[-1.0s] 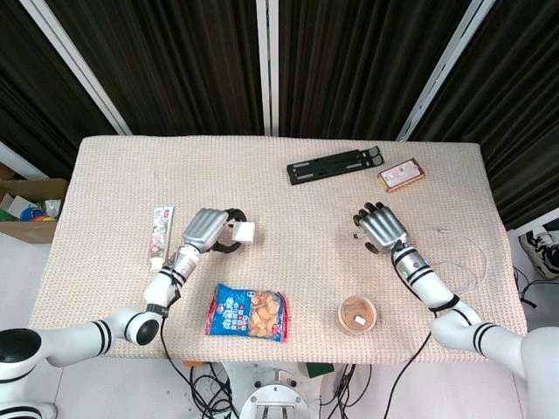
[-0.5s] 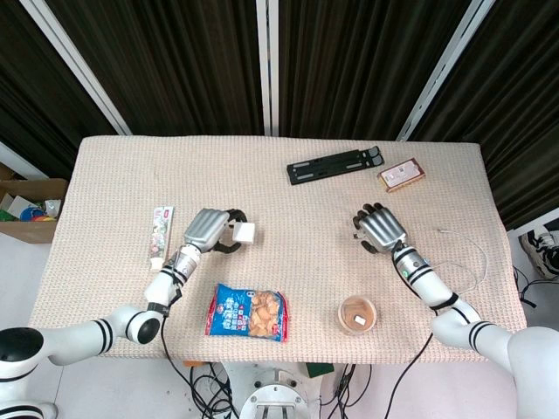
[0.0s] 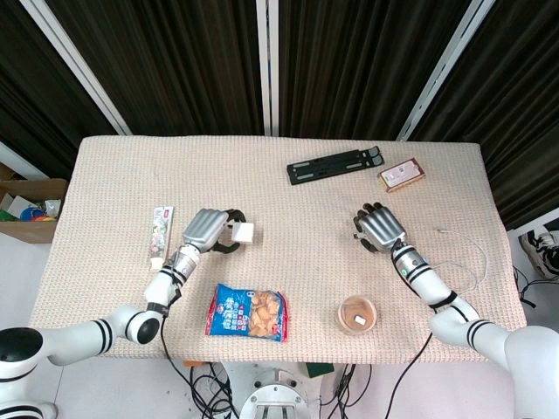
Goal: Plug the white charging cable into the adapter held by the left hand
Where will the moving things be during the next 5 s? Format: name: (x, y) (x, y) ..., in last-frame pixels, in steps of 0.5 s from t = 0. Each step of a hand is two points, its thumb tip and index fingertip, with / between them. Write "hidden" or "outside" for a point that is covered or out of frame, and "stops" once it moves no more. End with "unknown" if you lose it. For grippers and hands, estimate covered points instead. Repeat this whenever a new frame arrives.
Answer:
white power adapter: (243, 232) (243, 232) (243, 224) (250, 214) (252, 212) (257, 210) stops
white charging cable: (447, 261) (447, 261) (445, 258) (436, 256) (418, 253) (403, 254) (399, 253) (398, 253) stops
left robot hand: (238, 244)/(242, 220) (238, 244)/(242, 220) (239, 236)/(243, 212) (246, 226)/(250, 201) (248, 224)/(252, 200) (253, 223)/(257, 198) stops
right robot hand: (362, 239)/(359, 230) (361, 238)/(359, 230) (359, 230)/(358, 220) (337, 225)/(335, 216) (312, 218)/(310, 208) (284, 218)/(280, 208) (280, 216)/(278, 206) (279, 215)/(276, 205) (277, 216)/(275, 206) stops

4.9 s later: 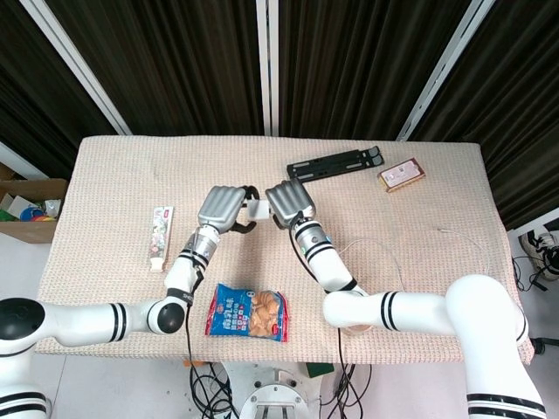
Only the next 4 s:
white power adapter: (259, 209) (259, 212) (257, 212) (257, 213) (259, 214) (259, 214) (254, 214) (248, 218) (243, 223)
left robot hand: (255, 223)/(257, 197) (257, 226)/(258, 199) (255, 225)/(256, 199) (255, 226)/(256, 200) (256, 227)/(258, 201) (257, 227)/(259, 201) (252, 227)/(254, 202) (243, 230)/(248, 205) (237, 235)/(245, 209)
right robot hand: (274, 216)/(272, 206) (275, 217)/(272, 207) (280, 221)/(275, 205) (281, 219)/(277, 206) (279, 217)/(276, 207) (279, 217)/(275, 207) (285, 226)/(273, 190) (307, 234)/(294, 177) (333, 236)/(327, 176)

